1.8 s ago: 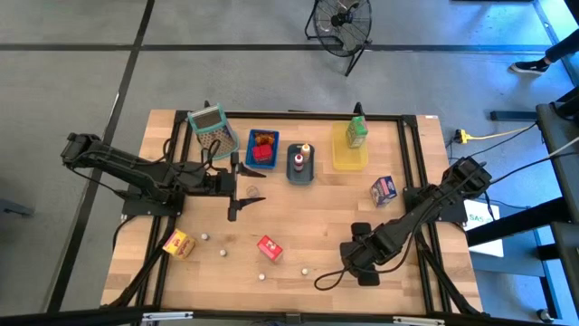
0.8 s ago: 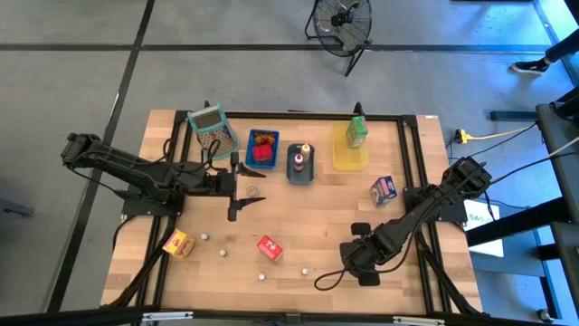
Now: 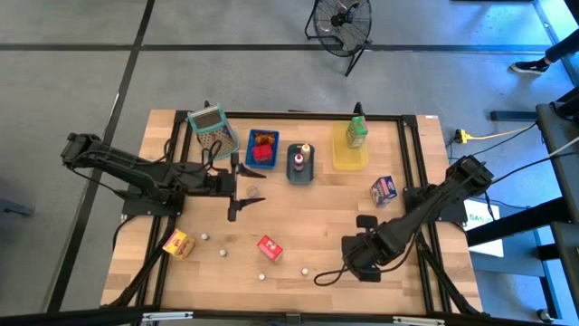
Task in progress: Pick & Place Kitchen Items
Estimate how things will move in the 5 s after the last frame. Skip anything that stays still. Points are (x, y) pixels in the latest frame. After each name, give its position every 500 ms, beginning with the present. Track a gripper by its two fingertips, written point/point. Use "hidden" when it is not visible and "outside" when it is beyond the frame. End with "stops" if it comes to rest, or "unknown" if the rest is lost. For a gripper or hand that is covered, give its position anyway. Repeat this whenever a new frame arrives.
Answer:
robot's left gripper: (267, 178)/(266, 199) (265, 182)/(264, 201) (265, 182)/(264, 201) (265, 182)/(264, 201) (264, 185)/(263, 205) (263, 193)/(260, 214) stops
robot's right gripper: (359, 252)/(359, 247) (337, 221)/(337, 216) (320, 193)/(319, 188) (311, 179)/(311, 175) (308, 176)/(308, 171) (308, 177)/(308, 173) stops

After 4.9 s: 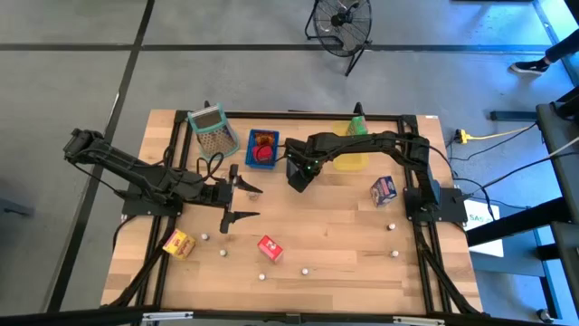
robot's left gripper: (263, 194)/(260, 214) (263, 194)/(260, 214) (263, 194)/(260, 214) (263, 194)/(260, 214) (263, 194)/(260, 214) (260, 192)/(258, 212) (253, 188)/(250, 208) (241, 180)/(238, 200) stops
robot's right gripper: (304, 179)/(307, 176) (304, 179)/(307, 176) (303, 180)/(308, 175) (301, 176)/(306, 171) (302, 174)/(307, 168) (304, 176)/(307, 168) (305, 169)/(306, 161) (301, 169)/(301, 162) (300, 168)/(300, 160) stops

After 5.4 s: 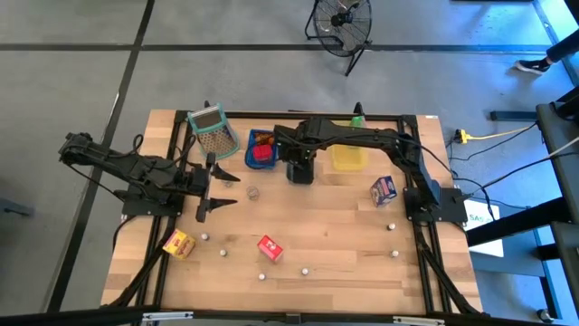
robot's right gripper: (300, 167)/(300, 158) (299, 167)/(300, 157) (299, 166)/(300, 158) (298, 164)/(298, 159) (299, 164)/(300, 160) (299, 163)/(299, 161) (298, 156)/(298, 154) (297, 154)/(297, 151) (298, 150)/(298, 147) stops

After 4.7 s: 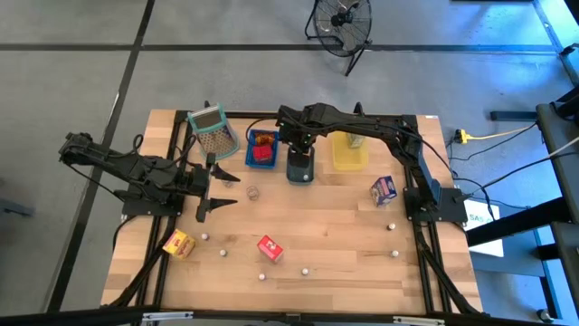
robot's right gripper: (297, 148)/(297, 146) (297, 148)/(297, 146) (297, 149)/(298, 142) (300, 150)/(301, 139) (309, 194)/(308, 182) (314, 220)/(315, 206) (362, 180)/(369, 169) (386, 179)/(396, 172) (383, 178)/(394, 172) (379, 180)/(396, 170) (375, 182)/(392, 170)

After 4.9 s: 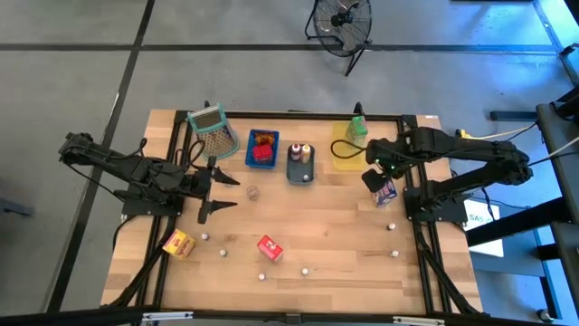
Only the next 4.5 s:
purple carton: (384, 191) (384, 191) (384, 191) (384, 191) (384, 191) (384, 191) (383, 190) (382, 190) (374, 172) (367, 155)
robot's right gripper: (373, 182)/(389, 171) (373, 182)/(389, 169) (378, 184)/(394, 171) (382, 188)/(398, 175) (378, 195)/(393, 182) (376, 195)/(392, 182) (379, 194)/(389, 187) (379, 194)/(384, 190) (364, 165)/(369, 162) (363, 149)/(369, 147)

